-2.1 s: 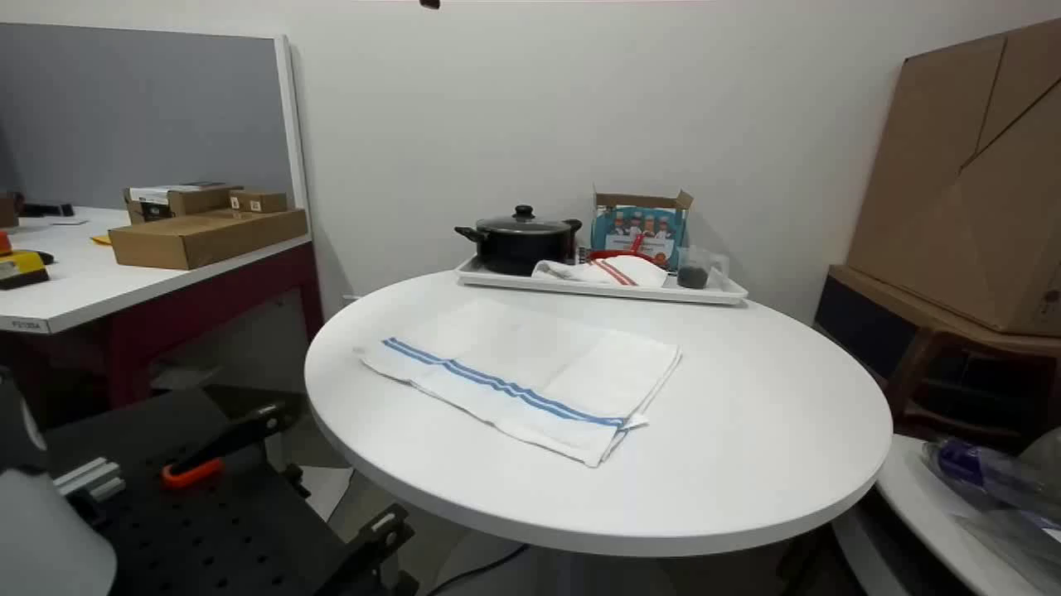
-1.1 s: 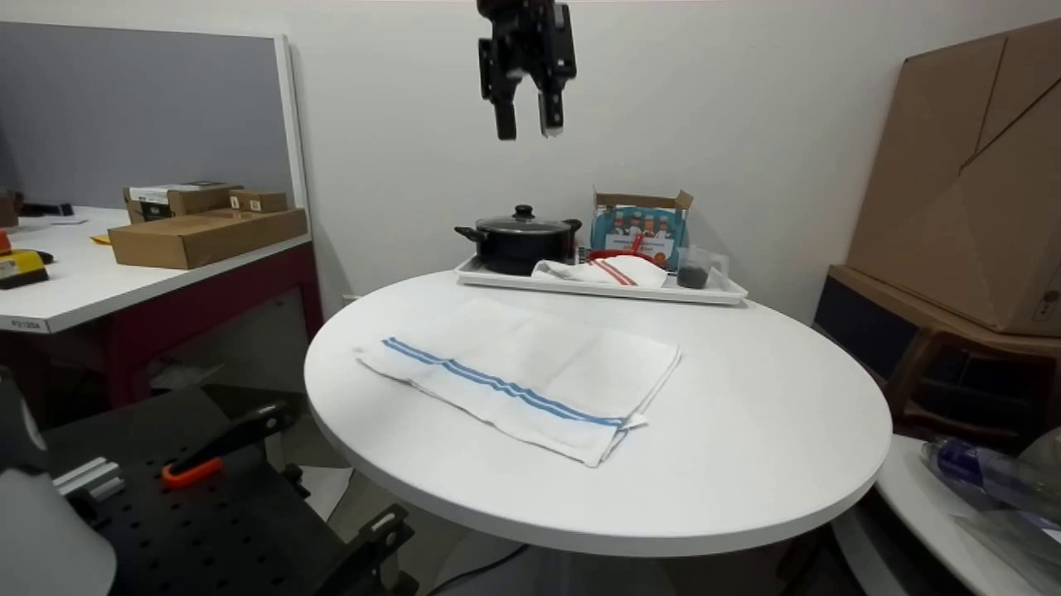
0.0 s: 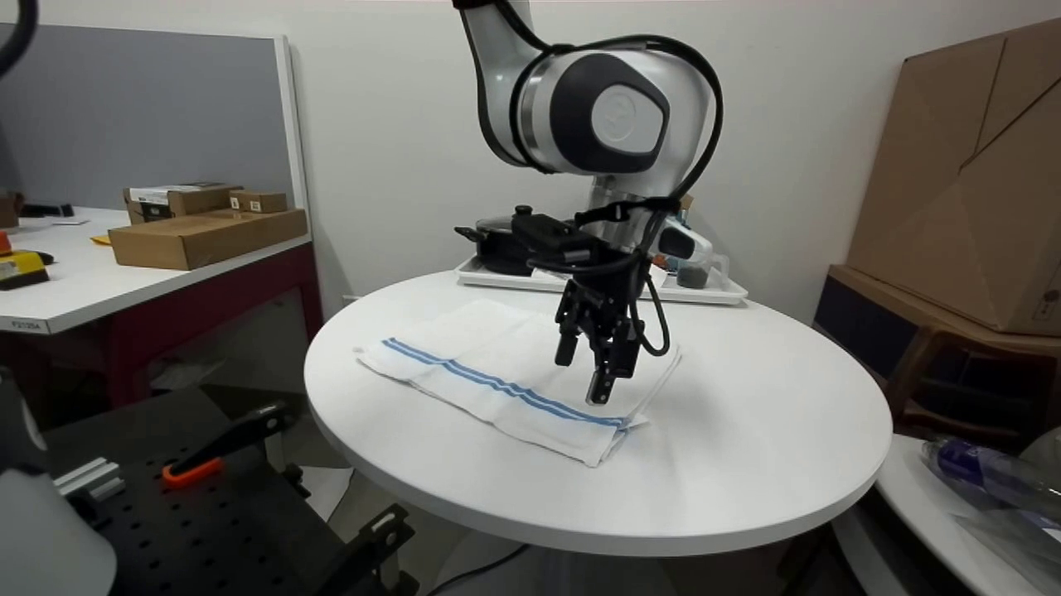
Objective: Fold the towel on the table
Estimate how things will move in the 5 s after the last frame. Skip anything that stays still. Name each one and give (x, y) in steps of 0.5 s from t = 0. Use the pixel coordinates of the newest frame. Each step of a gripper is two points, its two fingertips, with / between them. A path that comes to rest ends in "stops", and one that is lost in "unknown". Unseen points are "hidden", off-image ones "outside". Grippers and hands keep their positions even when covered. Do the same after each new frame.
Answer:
white towel with blue stripes: (524, 374) (524, 374) (526, 376) (529, 379) (531, 376) (534, 368) (540, 369) (526, 372) (497, 367) (468, 359) (451, 352)
gripper: (594, 403)/(563, 367) (603, 431)/(571, 391) (622, 480)/(596, 441) (621, 469)/(613, 457) (627, 460)/(622, 453) (660, 387)/(655, 381) (648, 342)/(644, 336) (551, 342)/(546, 338) (484, 339)/(479, 336) (441, 322)/(434, 319) (427, 289)/(419, 286)

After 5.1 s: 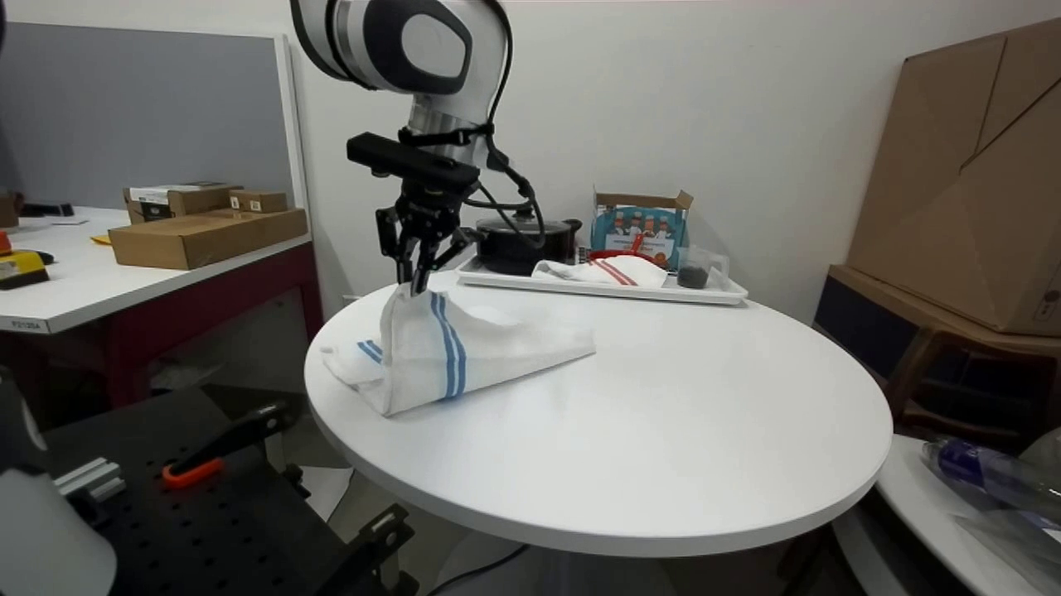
white towel with blue stripes: (449, 351) (431, 369) (429, 372) (429, 372) (429, 372) (429, 372) (429, 372) (429, 372) (450, 374) (482, 375) (513, 377)
gripper: (416, 294)/(408, 291) (368, 366)/(356, 363) (397, 401)/(352, 387) (422, 386)/(367, 364) (426, 361)/(376, 338) (401, 320)/(351, 301) (367, 328)/(320, 311) (334, 349)/(293, 339) (319, 354)/(305, 352) (366, 348)/(361, 347) (467, 328)/(463, 325)

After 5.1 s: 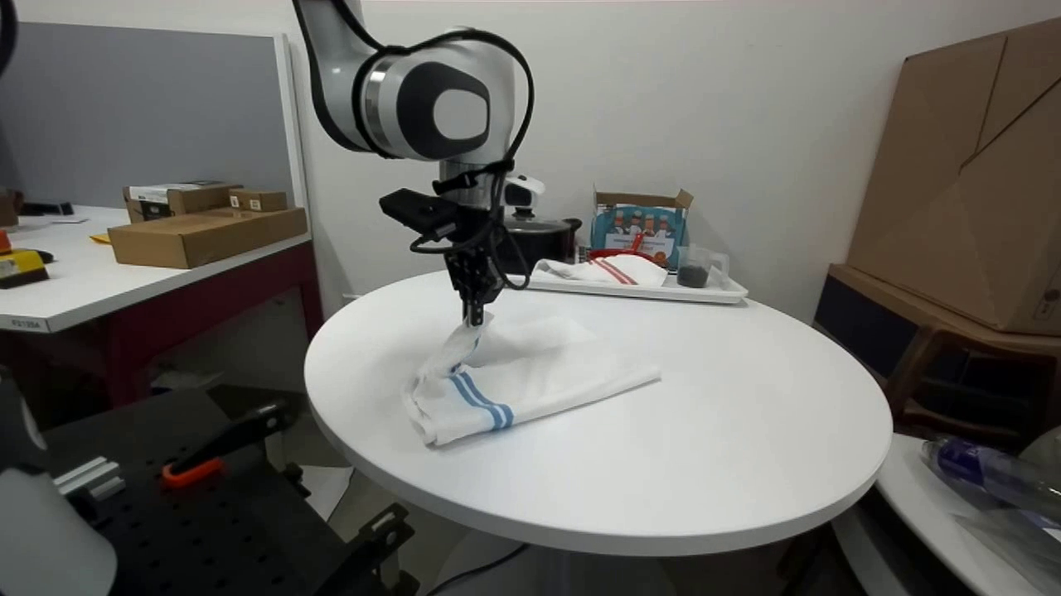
white towel with blue stripes: (517, 377) (517, 372) (512, 366) (511, 378) (508, 400) (490, 411) (482, 416) (484, 423) stops
gripper: (474, 326)/(471, 323) (492, 302)/(488, 299) (439, 286)/(435, 283) (514, 303)/(511, 298) (489, 393)/(487, 386) (417, 442)/(415, 434) (407, 459)/(394, 419) (439, 467)/(416, 409) (516, 427)/(485, 379) (588, 363)/(551, 325) (623, 349)/(583, 317)

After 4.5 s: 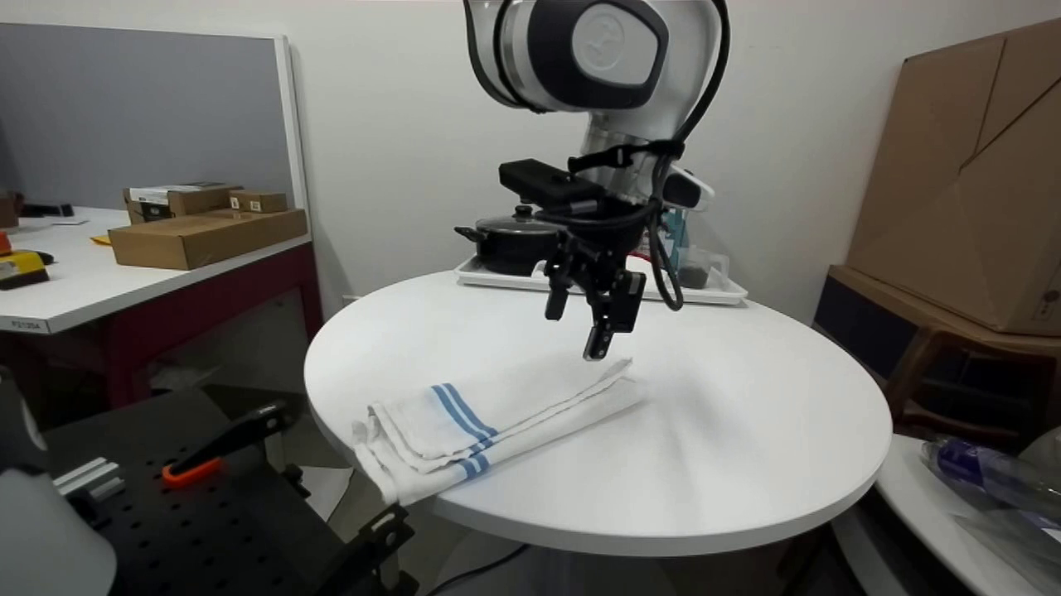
white towel with blue stripes: (486, 425) (486, 425) (486, 425) (486, 425) (486, 425) (496, 424) (527, 412) (566, 387) (582, 370) (568, 381) (560, 402)
gripper: (591, 360)/(554, 322) (625, 350)/(585, 317) (650, 355)/(610, 325) (640, 381)/(603, 349) (624, 399)/(598, 375) (617, 386)/(611, 381) (635, 361)/(631, 358) (659, 319)/(655, 315) (648, 275)/(643, 273) (590, 294)/(585, 293) (564, 324)/(558, 322)

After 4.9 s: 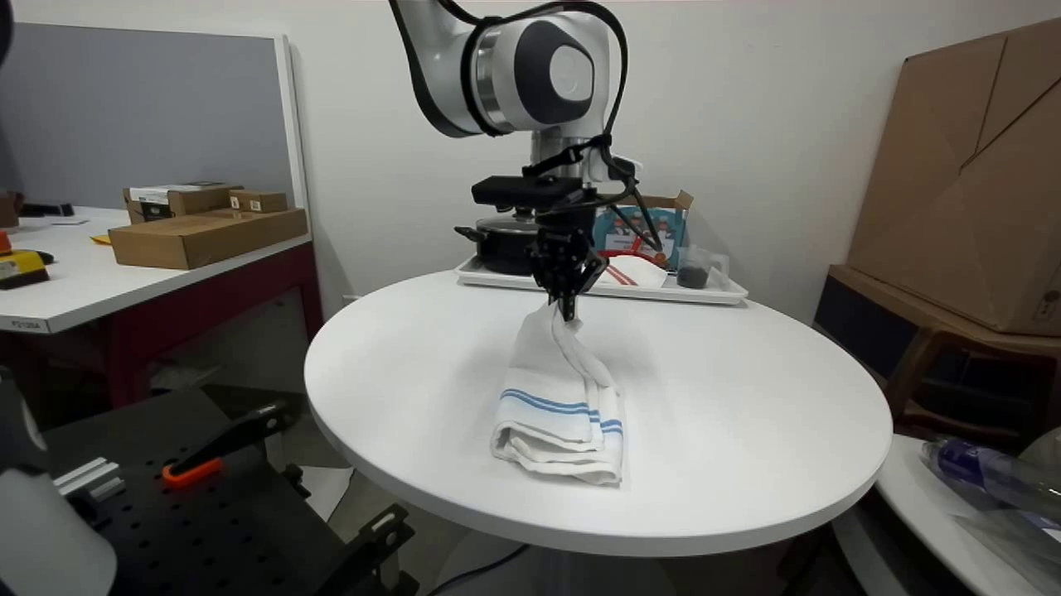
white towel with blue stripes: (559, 401) (567, 412) (573, 418) (574, 415) (570, 402) (561, 364) (551, 326) (556, 351) (566, 399) (567, 419) (567, 425)
gripper: (565, 322)/(560, 320) (568, 324)/(562, 322) (583, 315)/(575, 314) (581, 304)/(573, 304) (568, 288)/(560, 288) (556, 267)/(549, 266) (546, 238)/(540, 238) (551, 272)/(545, 272) (580, 390)/(571, 391) (629, 457)/(575, 465) (630, 447)/(544, 445)

